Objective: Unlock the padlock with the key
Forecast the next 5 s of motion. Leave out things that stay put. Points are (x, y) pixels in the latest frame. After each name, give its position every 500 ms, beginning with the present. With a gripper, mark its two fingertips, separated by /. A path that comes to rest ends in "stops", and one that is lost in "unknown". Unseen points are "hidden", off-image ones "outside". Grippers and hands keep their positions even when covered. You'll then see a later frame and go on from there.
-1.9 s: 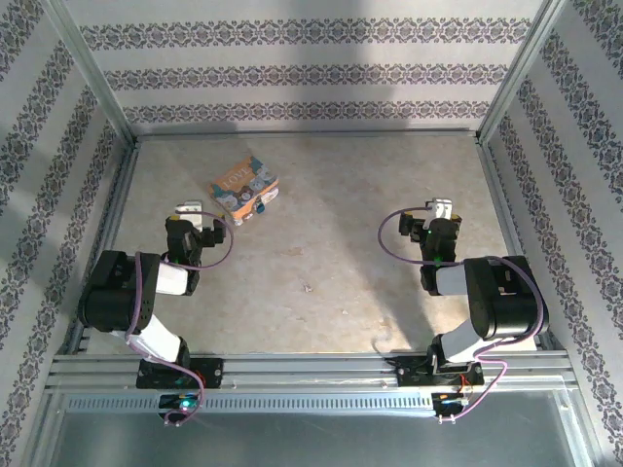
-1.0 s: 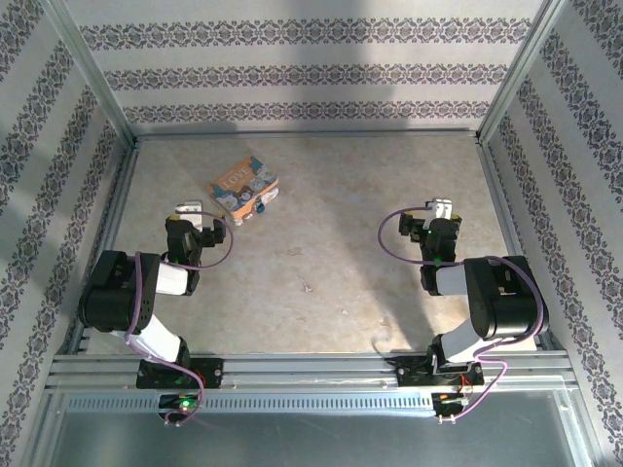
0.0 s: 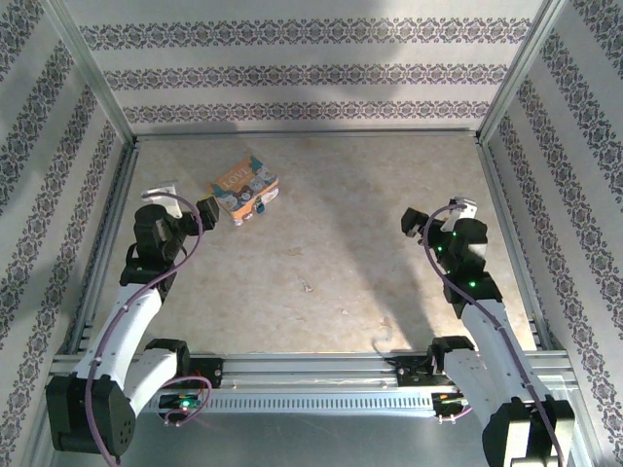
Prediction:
orange LOVE box: (245, 191) (245, 191) (245, 191) (245, 191) (246, 192) (255, 202) (283, 214) (298, 219) stops
small blue padlock: (259, 206) (259, 206) (259, 206) (259, 206) (260, 207) (262, 223) (280, 238) (290, 243) stops
robot's left gripper: (174, 202)/(209, 198) (203, 196)/(234, 190) (238, 176)/(267, 173) (253, 169)/(281, 167) (263, 173)/(291, 174) (271, 189)/(299, 191) (302, 210)/(331, 218) (320, 221)/(349, 231) (279, 203)/(310, 208) (218, 227)/(251, 221) (210, 227)/(242, 218)
robot's right gripper: (412, 210)/(442, 220) (372, 247)/(401, 254) (359, 256)/(391, 258) (364, 254)/(397, 255) (368, 251)/(402, 252) (370, 251)/(405, 252) (370, 251)/(405, 252) (371, 253)/(405, 254) (352, 267)/(381, 265) (313, 286)/(329, 280) (302, 290)/(313, 285)

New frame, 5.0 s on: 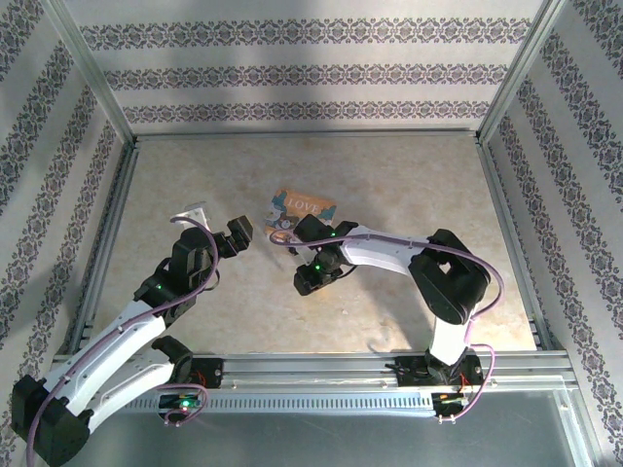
small silver key: hidden hidden (308, 289) (314, 249) (313, 222) (299, 214) (286, 206) stops
robot's left gripper: (210, 228)/(242, 218) (210, 228)/(243, 218) (210, 228)/(242, 218) (224, 228)/(248, 213) (273, 216)/(278, 193) (295, 205)/(285, 178) (294, 202)/(284, 180) (289, 202)/(282, 188) (288, 203)/(281, 189) (287, 203)/(281, 190) (284, 201)/(281, 196)
robot's right gripper: (302, 290)/(313, 285) (308, 291)/(313, 288) (316, 287)/(316, 287) (323, 246)/(324, 246) (321, 211)/(321, 211) (300, 203)/(301, 203) (289, 196)/(289, 196) (290, 195)/(291, 195) (292, 196)/(292, 196) (282, 198)/(282, 198) (286, 202)/(286, 202)

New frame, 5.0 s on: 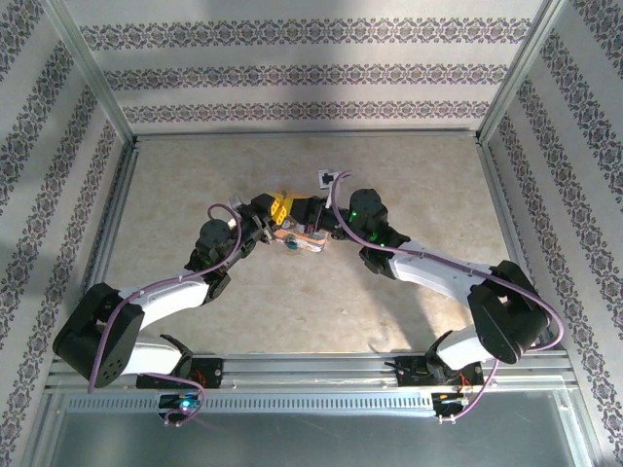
small silver key: (281, 204) (283, 206) (285, 206) (290, 203) (293, 211) (295, 214) (294, 214) (294, 218) (303, 234) hidden hidden
robot's left gripper: (284, 201)/(281, 196) (282, 199)/(282, 198) (283, 192)/(283, 191) (290, 201)/(290, 201) (294, 206)/(295, 206) (296, 207)/(296, 207) (297, 205)/(297, 205) (296, 204)/(298, 204) (259, 198)/(279, 203) (251, 242)/(272, 243) (264, 248)/(286, 249)
robot's right gripper: (286, 202)/(286, 202) (288, 203)/(288, 203) (313, 204)/(320, 201) (307, 219)/(312, 214) (291, 225)/(294, 220) (289, 224)/(291, 221) (288, 225)/(289, 223) (290, 223)/(290, 223) (304, 237)/(304, 237) (314, 240)/(314, 240) (311, 227)/(311, 227)

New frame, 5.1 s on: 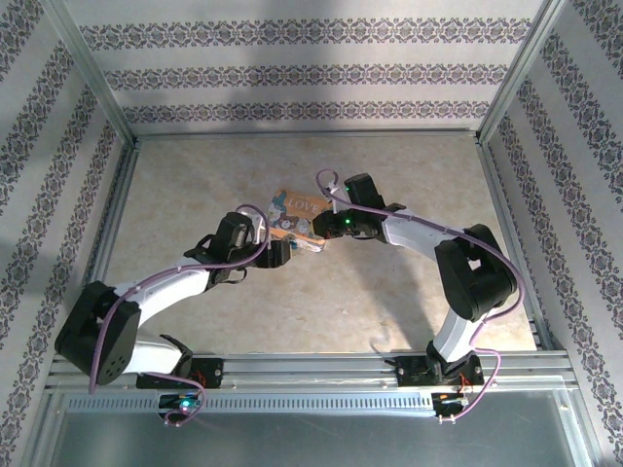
orange LOVE box: (300, 221) (300, 221) (301, 220) (303, 219) (304, 219) (307, 218) (311, 216) (311, 215) stops
robot's left gripper: (267, 249)/(288, 250) (276, 256)/(295, 256) (284, 245)/(299, 246) (290, 242)/(302, 243) (294, 242)/(305, 243) (296, 242)/(304, 241) (298, 239)/(304, 238) (300, 238)/(304, 237) (306, 238)/(310, 237) stops
robot's right gripper: (312, 228)/(312, 228) (312, 230)/(313, 230) (312, 230)/(312, 230) (312, 230)/(312, 230) (312, 230)/(312, 230) (312, 229)/(312, 229) (312, 229)/(312, 229) (312, 229)/(312, 229) (324, 263)/(324, 263) (322, 269)/(322, 269) (321, 260)/(321, 260)

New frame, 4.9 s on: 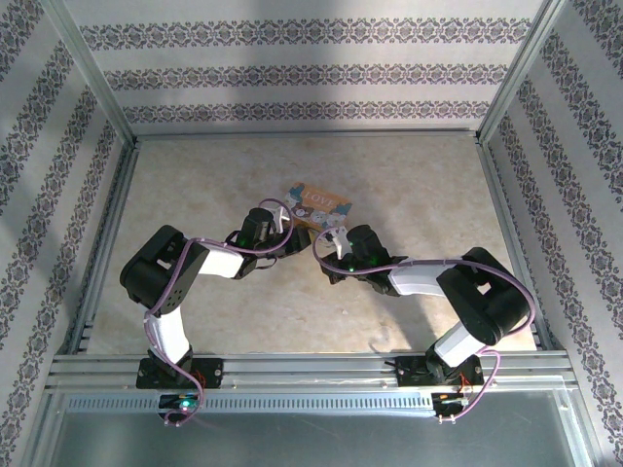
small silver key: (319, 246) (317, 243) (313, 240) (312, 239) (311, 237) (310, 237) (310, 235) (310, 231) (310, 224) (309, 224) (309, 231)
robot's left gripper: (308, 239)/(312, 238) (308, 239)/(312, 238) (309, 240)/(312, 239) (309, 240)/(312, 239) (309, 240)/(312, 239) (309, 240)/(312, 239) (309, 239)/(312, 237) (309, 235)/(312, 233) (307, 228)/(311, 226) (306, 225)/(309, 223) (306, 234)/(311, 231)
robot's right gripper: (321, 261)/(321, 261) (322, 258)/(322, 258) (319, 254)/(319, 254) (319, 251)/(320, 251) (319, 252)/(319, 252) (319, 250)/(319, 250) (318, 247)/(319, 247) (315, 241)/(315, 241) (312, 233)/(312, 233) (311, 231)/(311, 230) (312, 240)/(312, 240)

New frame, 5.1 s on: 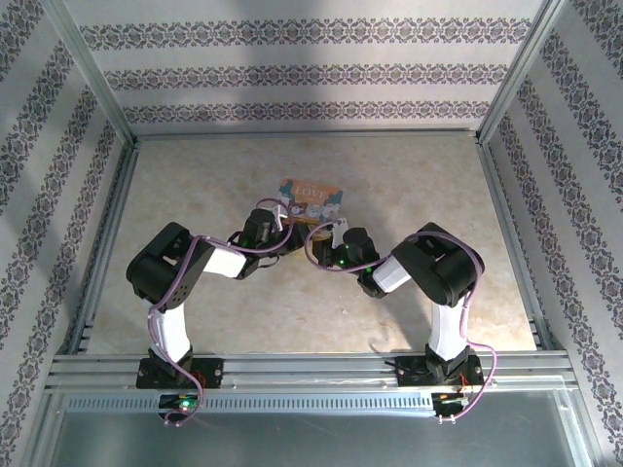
orange LOVE box: (309, 209) (307, 210) (306, 212) (305, 215) (301, 219) (300, 220) (300, 220) (300, 219) (302, 217) (303, 221) (304, 230)
small silver key: (310, 233) (310, 238) (309, 243) (307, 247) (301, 249) (299, 250) (299, 250) (299, 249) (301, 247) (305, 248) (306, 251)
robot's left gripper: (305, 236)/(312, 233) (294, 242)/(304, 237) (268, 239)/(278, 233) (262, 244)/(271, 237) (267, 249)/(274, 240) (275, 251)/(279, 241) (288, 248)/(291, 240) (295, 245)/(296, 240) (295, 241)/(296, 239) (301, 239)/(302, 237) (304, 245)/(304, 243)
robot's right gripper: (313, 242)/(313, 242) (312, 245)/(312, 245) (310, 248)/(310, 248) (306, 251)/(306, 251) (301, 252)/(301, 252) (300, 252)/(300, 252) (300, 253)/(300, 253) (299, 252)/(299, 252) (300, 248)/(306, 249) (316, 239)/(331, 232) (325, 266)/(342, 231)

